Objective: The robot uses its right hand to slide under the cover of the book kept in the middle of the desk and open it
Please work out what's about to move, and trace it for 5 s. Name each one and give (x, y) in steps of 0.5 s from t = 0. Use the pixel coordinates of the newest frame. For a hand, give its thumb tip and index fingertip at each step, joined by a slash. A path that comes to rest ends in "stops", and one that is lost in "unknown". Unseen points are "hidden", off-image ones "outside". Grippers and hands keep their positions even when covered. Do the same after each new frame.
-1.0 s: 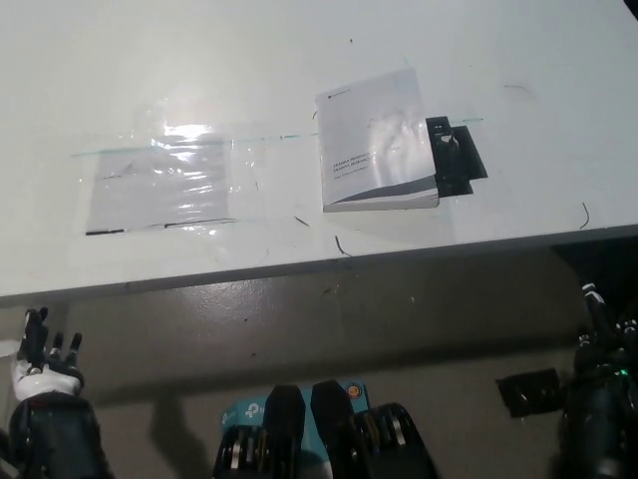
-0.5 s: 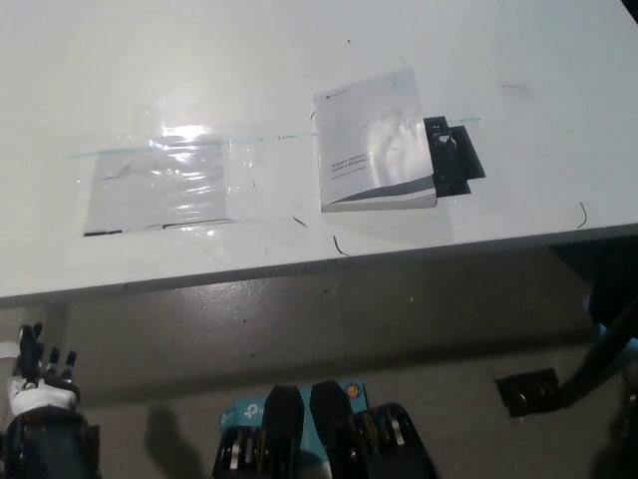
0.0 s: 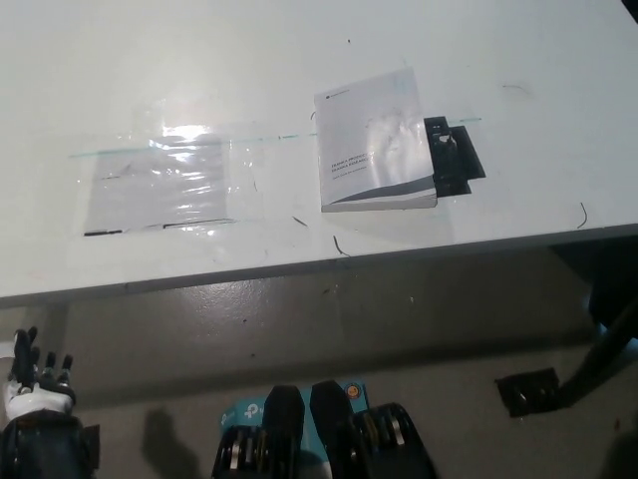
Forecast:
white paperback book: (375, 143) (375, 143) (375, 143) (375, 143) (375, 143) (375, 143) (375, 143) (368, 140) (354, 135) (340, 137) (323, 146)
left robot hand: (20, 331)/(33, 328) (19, 336)/(32, 333) (19, 343)/(32, 340) (20, 347)/(33, 343) (24, 348)/(37, 345) (25, 346)/(38, 343) (25, 348)/(37, 345) (22, 352)/(35, 349) (20, 355)/(33, 352) (20, 351)/(32, 349) (21, 339)/(34, 337)
right robot hand: outside outside outside (511, 102)/(565, 116) (475, 104)/(528, 116) (437, 116)/(488, 127) (397, 127)/(450, 135) (342, 123)/(397, 117) (277, 111)/(328, 78) (257, 135)/(302, 87) (256, 179)/(300, 122)

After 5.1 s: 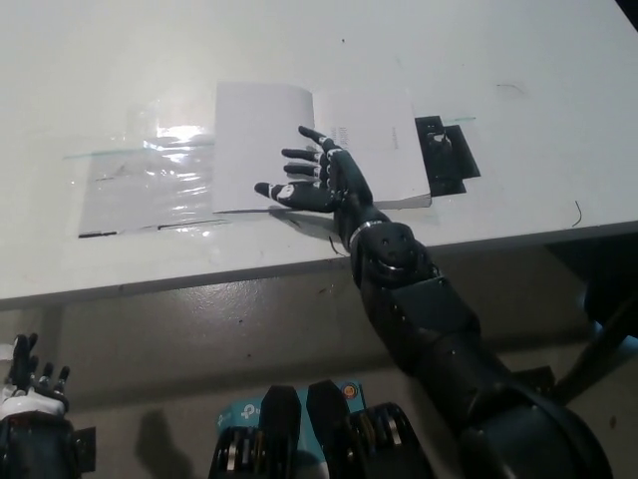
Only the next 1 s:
white paperback book: (320, 148) (322, 148) (329, 138)
right robot hand: (256, 188)/(300, 129) (256, 185)/(301, 126) (311, 77)/(371, 35)

